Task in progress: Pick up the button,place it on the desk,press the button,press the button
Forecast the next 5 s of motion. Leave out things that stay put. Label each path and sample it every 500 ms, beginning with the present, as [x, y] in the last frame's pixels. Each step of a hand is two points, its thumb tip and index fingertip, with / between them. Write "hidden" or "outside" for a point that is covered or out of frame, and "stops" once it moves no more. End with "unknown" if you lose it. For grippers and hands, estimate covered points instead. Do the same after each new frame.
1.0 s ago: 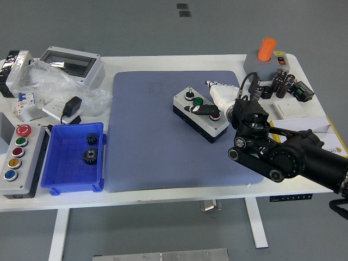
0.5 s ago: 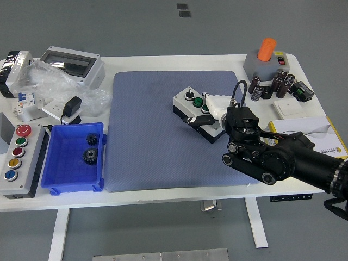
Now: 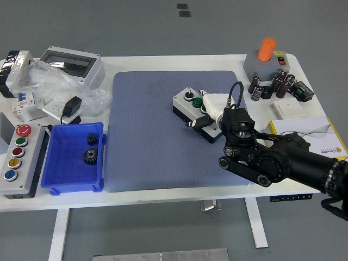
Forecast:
grey four-button control box: [201, 115] [200, 116] [198, 119] [197, 119] [182, 115] [156, 127] [163, 139] [165, 139] [165, 139] [162, 140] [162, 141]
white five-fingered robot hand: [186, 125]/[200, 91] [191, 126]/[197, 91] [190, 128]/[197, 95] [188, 128]/[195, 96] [177, 126]/[181, 91] [158, 143]/[146, 106] [165, 154]/[150, 120] [167, 153]/[152, 119] [166, 152]/[152, 117] [162, 155]/[149, 113] [167, 154]/[157, 113]

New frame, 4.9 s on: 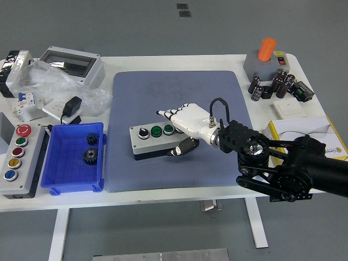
white five-fingered robot hand: [167, 154]/[157, 113] [166, 157]/[160, 114] [174, 146]/[169, 101] [198, 142]/[192, 100] [204, 147]/[185, 120] [193, 151]/[175, 134] [190, 153]/[173, 135] [192, 148]/[175, 131] [196, 148]/[180, 129] [187, 138]/[171, 116] [185, 104]/[172, 74]

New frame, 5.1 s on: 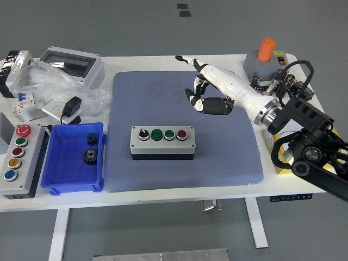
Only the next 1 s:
white five-fingered robot hand: [186, 90]/[176, 57] [222, 73]/[232, 43] [253, 51]/[264, 24]

